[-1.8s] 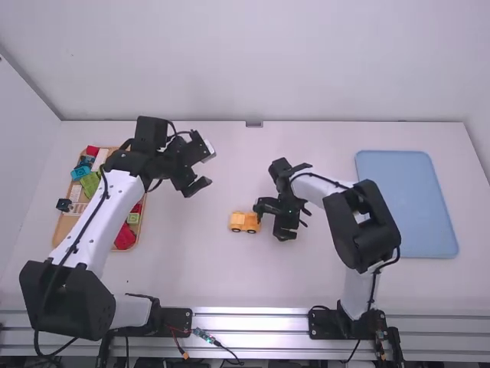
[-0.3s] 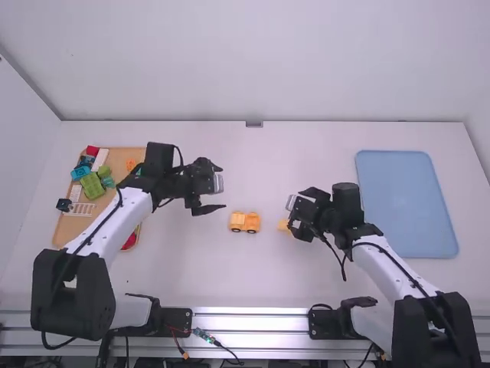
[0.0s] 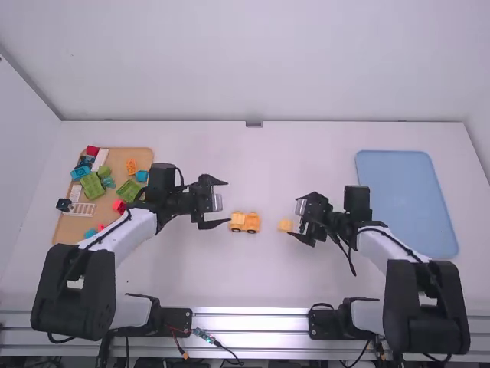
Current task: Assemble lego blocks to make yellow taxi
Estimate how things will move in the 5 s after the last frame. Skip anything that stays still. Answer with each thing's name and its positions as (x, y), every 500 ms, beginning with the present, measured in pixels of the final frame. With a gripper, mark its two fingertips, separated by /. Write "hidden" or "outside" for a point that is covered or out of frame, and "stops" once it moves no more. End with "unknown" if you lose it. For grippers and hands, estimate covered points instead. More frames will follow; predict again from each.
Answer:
robot's left gripper: (228, 182)/(230, 216) (236, 197)/(235, 228) (244, 203)/(242, 234) (247, 205)/(244, 234) (250, 207)/(246, 235) (248, 207)/(248, 233) (250, 211)/(250, 231) stops
robot's right gripper: (288, 230)/(296, 199) (282, 242)/(285, 212) (281, 238)/(285, 208) (279, 237)/(284, 209) (278, 238)/(282, 210) (278, 239)/(282, 210) (278, 238)/(283, 210) (280, 234)/(283, 214) (281, 231)/(283, 217) stops

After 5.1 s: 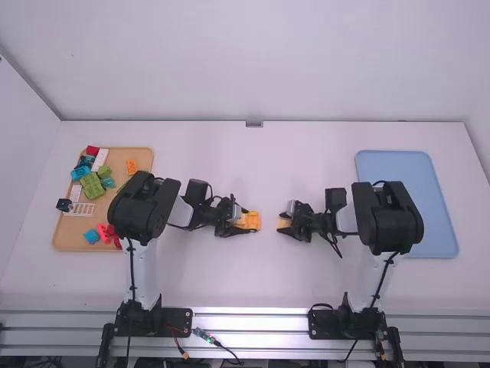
small yellow brick: (284, 224) (286, 224) (287, 224) (287, 222) (278, 220) (265, 217) (258, 217) (256, 218) (254, 218) stops
robot's right gripper: (278, 230)/(280, 216) (281, 231)/(283, 217) (281, 230)/(283, 218) (281, 226)/(283, 218) (275, 225)/(276, 216) (260, 219)/(260, 210) (250, 224)/(250, 215) (248, 223)/(248, 214) (248, 223)/(248, 215) (248, 222)/(248, 214) (245, 227)/(246, 212)

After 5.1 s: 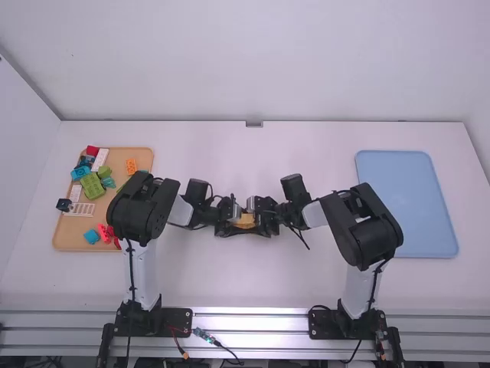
robot's left gripper: (249, 215)/(249, 231) (249, 214)/(249, 230) (249, 214)/(249, 231) (249, 214)/(249, 231) (250, 215)/(249, 232) (250, 209)/(250, 225) (254, 208)/(254, 224) (255, 211)/(253, 233) (242, 209)/(242, 236) (192, 195)/(201, 222) (116, 152)/(147, 158)
robot's right gripper: (245, 230)/(245, 211) (251, 212)/(251, 212) (250, 215)/(250, 215) (247, 216)/(247, 216) (248, 218)/(248, 218) (271, 208)/(278, 189) (278, 211)/(292, 185) (278, 210)/(292, 184) (278, 210)/(292, 184) (278, 207)/(292, 181) (279, 201)/(296, 177)

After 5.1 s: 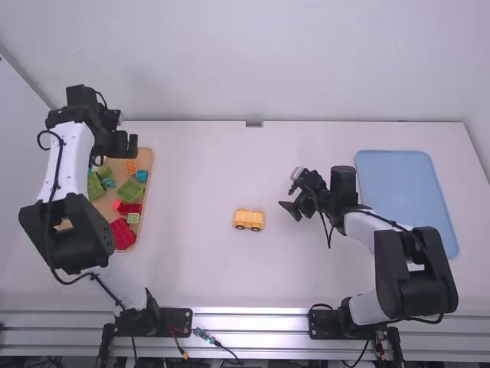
orange brick: (131, 166) (131, 166) (131, 166) (131, 166) (131, 166) (131, 166) (131, 166) (131, 166) hidden (127, 148) hidden
robot's left gripper: (105, 152)/(138, 153) (109, 162)/(139, 159) (116, 167)/(144, 165) (121, 170)/(148, 163) (125, 170)/(143, 165) (128, 170)/(140, 167) (127, 173)/(141, 168) (130, 173)/(139, 170) (131, 174)/(138, 172) (124, 160)/(132, 157) (142, 152)/(149, 151)
robot's right gripper: (280, 201)/(296, 178) (282, 196)/(300, 173) (284, 194)/(302, 171) (284, 194)/(302, 171) (284, 194)/(302, 171) (284, 194)/(302, 171) (285, 193)/(305, 171) (286, 193)/(305, 171) (285, 192)/(305, 170) (284, 184)/(306, 164) (280, 175)/(302, 158)

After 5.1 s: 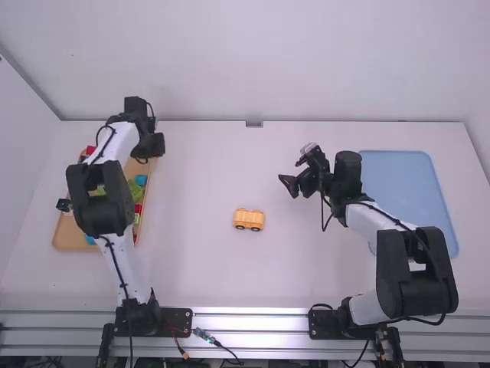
orange brick: hidden (218, 161) (231, 174) (241, 185) (238, 188) (238, 189) (239, 190) (260, 175) (276, 181) (289, 199) (298, 215)
robot's left gripper: (149, 154)/(157, 152) (215, 163)/(221, 166) (242, 179)/(245, 185) (244, 185)/(246, 192) (242, 188)/(244, 195) (242, 187)/(244, 195) (239, 178)/(247, 204) (235, 185)/(244, 207) (230, 175)/(244, 193) (223, 163)/(240, 181) (213, 164)/(232, 183)
robot's right gripper: (280, 175)/(301, 158) (262, 174)/(276, 150) (249, 189)/(247, 169) (243, 194)/(240, 177) (241, 194)/(238, 179) (240, 192)/(238, 182) (240, 191)/(238, 183) (257, 176)/(257, 168) (277, 172)/(280, 167) (290, 189)/(295, 184) (292, 215)/(293, 207)

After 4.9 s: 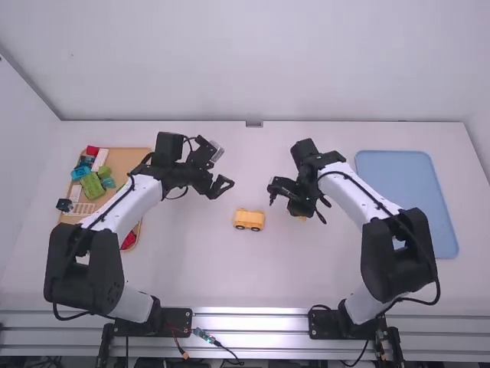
orange brick: (299, 214) (294, 220) (289, 227) stops
robot's left gripper: (214, 165)/(233, 183) (213, 161)/(230, 181) (213, 162)/(230, 183) (209, 159)/(227, 181) (210, 158)/(227, 181) (233, 174)/(234, 206) (246, 199)/(244, 229) (251, 205)/(247, 235) (250, 208)/(247, 238) (252, 208)/(249, 236) (253, 204)/(251, 233)
robot's right gripper: (293, 213)/(295, 205) (286, 229)/(286, 221) (284, 231)/(285, 216) (284, 232)/(284, 204) (293, 213)/(295, 182) (288, 230)/(293, 200) (286, 239)/(294, 209) (285, 240)/(289, 213) (287, 238)/(286, 213) (283, 231)/(283, 210) (283, 230)/(284, 214)

